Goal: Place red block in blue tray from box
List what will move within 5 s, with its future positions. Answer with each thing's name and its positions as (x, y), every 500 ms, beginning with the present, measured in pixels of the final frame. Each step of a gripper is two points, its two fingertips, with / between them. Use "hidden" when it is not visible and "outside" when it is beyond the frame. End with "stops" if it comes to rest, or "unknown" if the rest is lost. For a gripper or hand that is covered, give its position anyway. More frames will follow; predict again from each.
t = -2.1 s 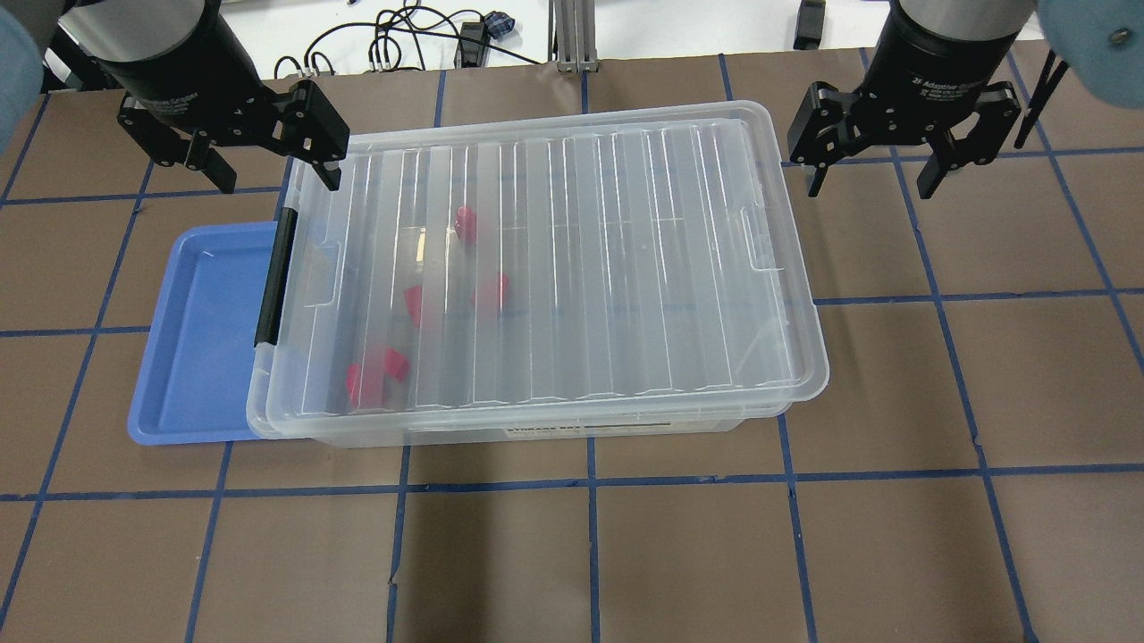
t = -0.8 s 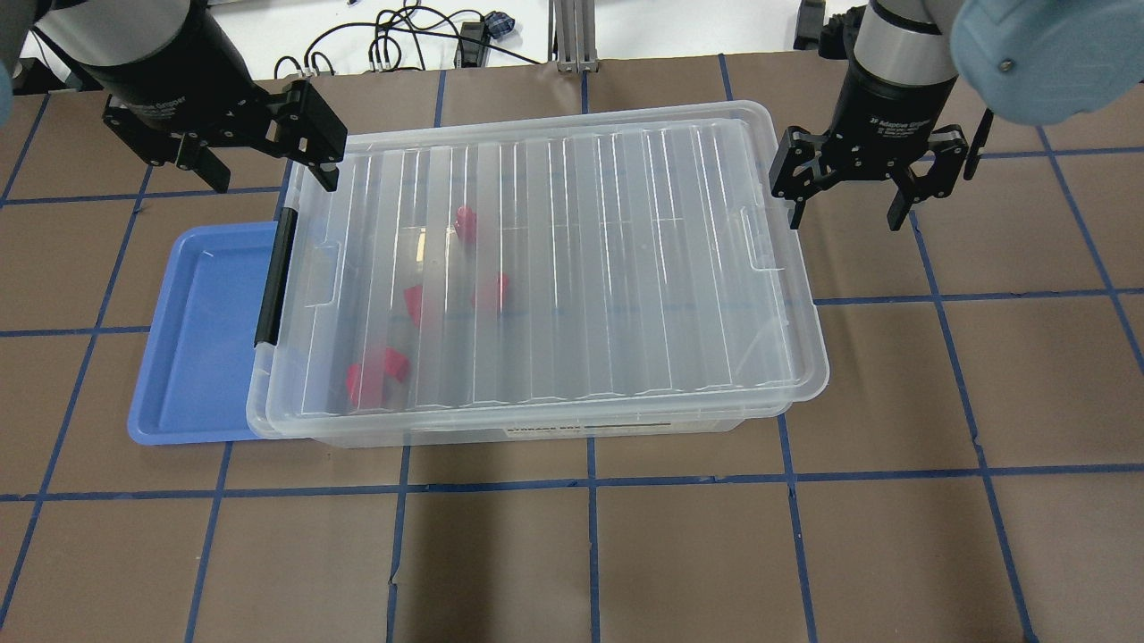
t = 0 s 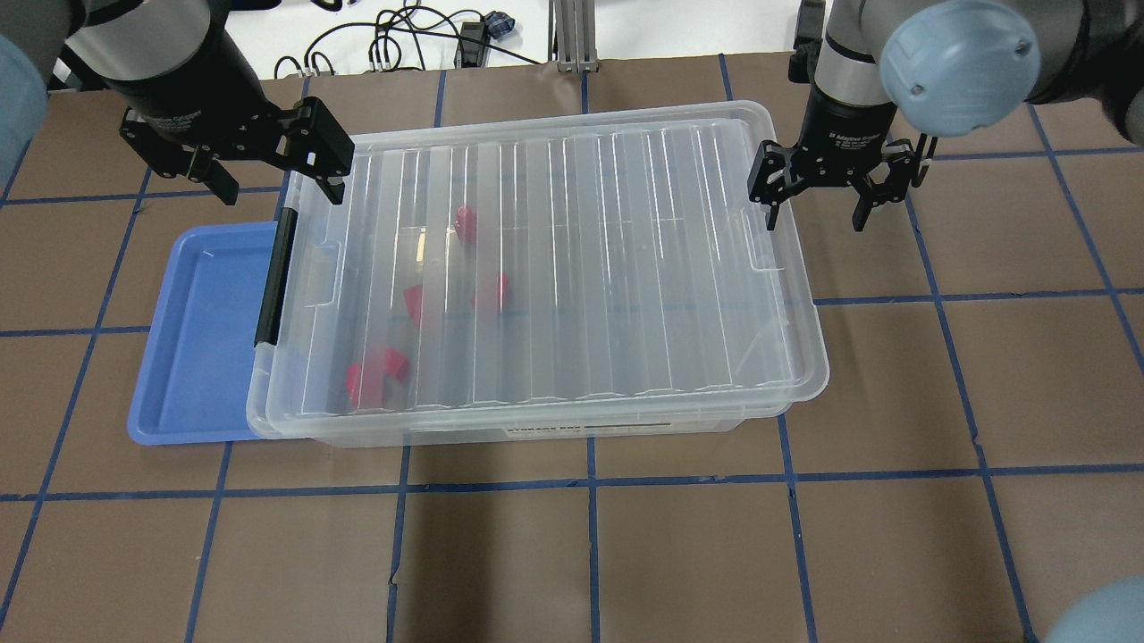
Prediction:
clear plastic lid: (542, 264) (542, 264) (579, 262) (622, 259) (672, 255) (713, 254) (741, 254) stops
robot's left gripper: (240, 197)/(337, 196) (241, 195)/(335, 193) (252, 199)/(345, 192) (256, 194)/(350, 185) (271, 205)/(362, 195) (320, 220)/(400, 207) (352, 236)/(423, 218) (374, 273)/(439, 255) (390, 310)/(450, 292) (406, 318)/(449, 303) (409, 300)/(432, 293)
robot's right gripper: (773, 224)/(853, 226) (769, 225)/(846, 226) (801, 214)/(877, 218) (850, 213)/(928, 212) (898, 211)/(977, 208) (941, 212)/(1020, 203) (968, 214)/(1047, 204) (970, 215)/(1049, 204) (973, 215)/(1052, 204) (975, 214)/(1054, 202) (978, 206)/(1059, 194)

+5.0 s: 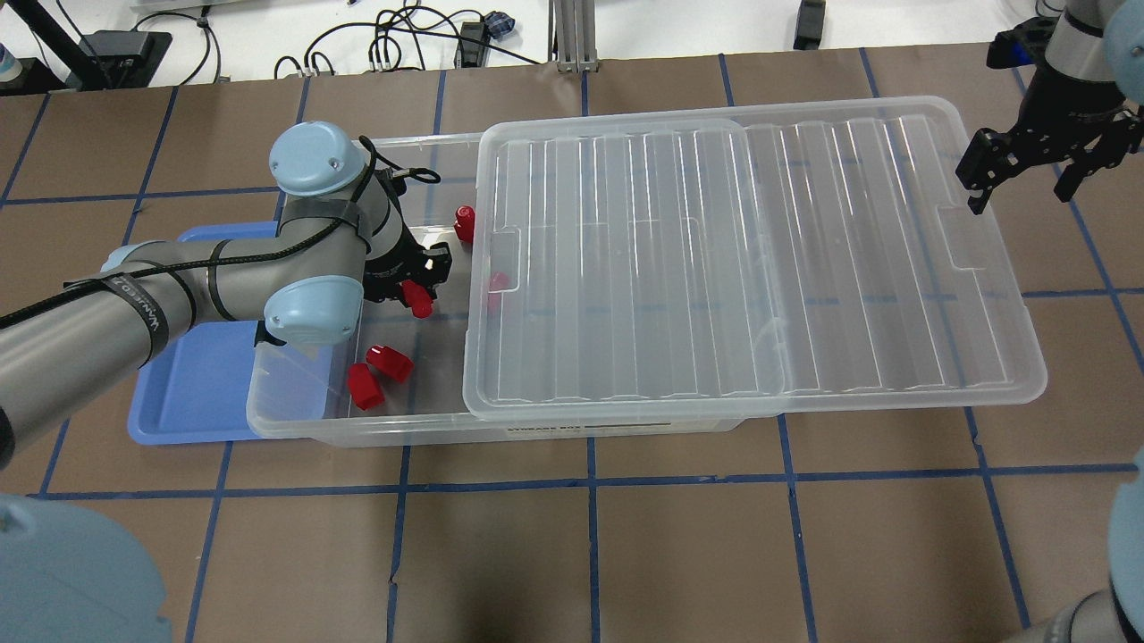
red block: (415, 296) (398, 270) (330, 251) (233, 243) (208, 273) (222, 313) (235, 324) stops
robot's left gripper: (410, 301)/(432, 293) (394, 278)/(418, 270) (347, 234)/(375, 229) (223, 229)/(250, 228) (203, 273)/(226, 273) (218, 314)/(239, 313) (207, 315)/(248, 313) (172, 276)/(233, 270) (211, 227)/(289, 216) (227, 211)/(316, 210) (244, 209)/(338, 205)
robot's right gripper: (978, 207)/(1058, 195) (1000, 164)/(1089, 150) (1017, 152)/(1112, 136) (1011, 157)/(1105, 142) (1006, 162)/(1098, 147) (1004, 167)/(1095, 152) (1000, 178)/(1089, 164) (1007, 179)/(1097, 165) (1022, 205)/(1110, 196) (1022, 232)/(1108, 226) (1014, 250)/(1098, 245)

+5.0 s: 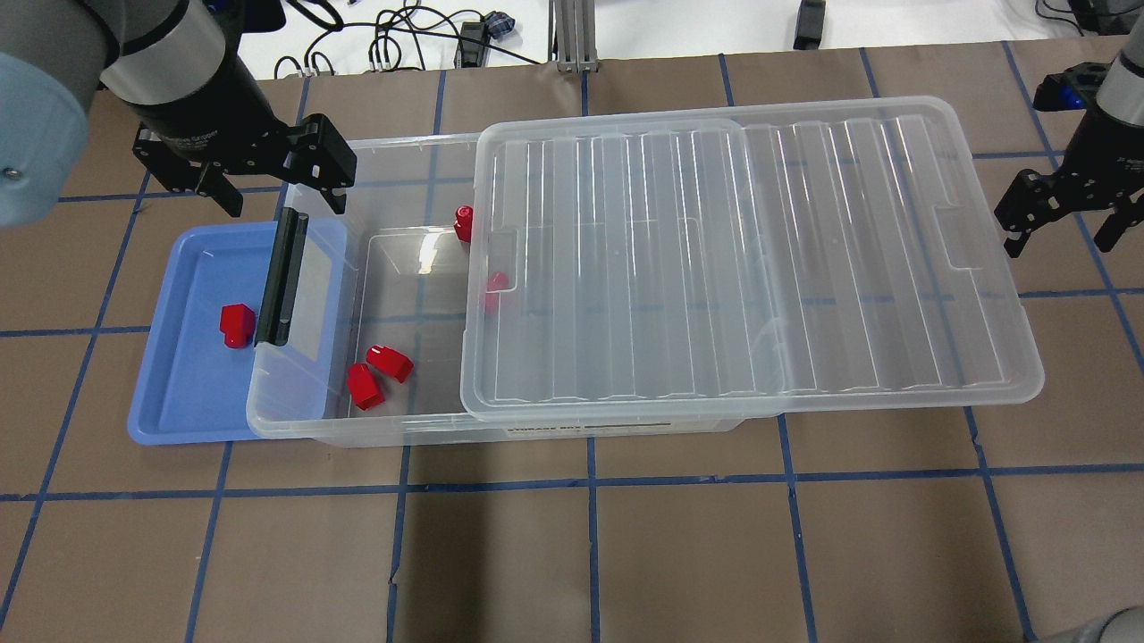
clear plastic lid: (747, 254) (731, 254) (711, 254) (648, 258) (591, 261) (573, 262) (555, 264) stops
robot's right gripper: (1014, 249)/(1098, 244) (1003, 253)/(1086, 249) (969, 244)/(1050, 244) (915, 238)/(996, 240) (849, 239)/(929, 242) (814, 241)/(893, 246) (812, 238)/(891, 243) (829, 174)/(914, 178) (852, 155)/(948, 160) (839, 180)/(943, 180) (831, 191)/(935, 190)

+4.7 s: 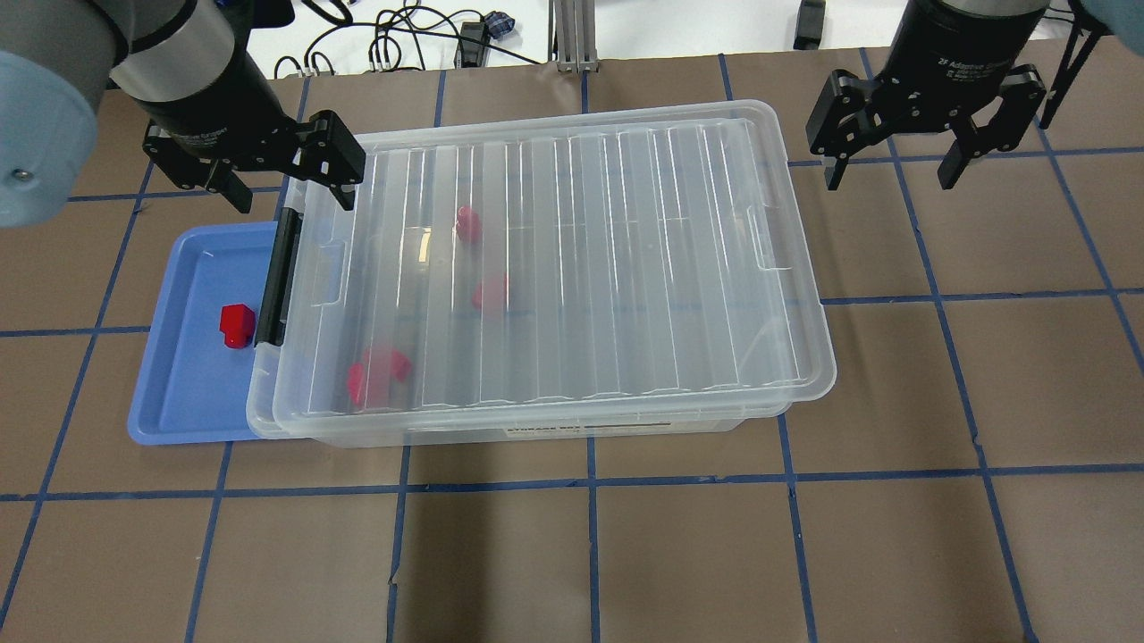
robot's right gripper: (834, 183)/(938, 183) (830, 204)/(933, 203) (828, 217)/(930, 214) stops

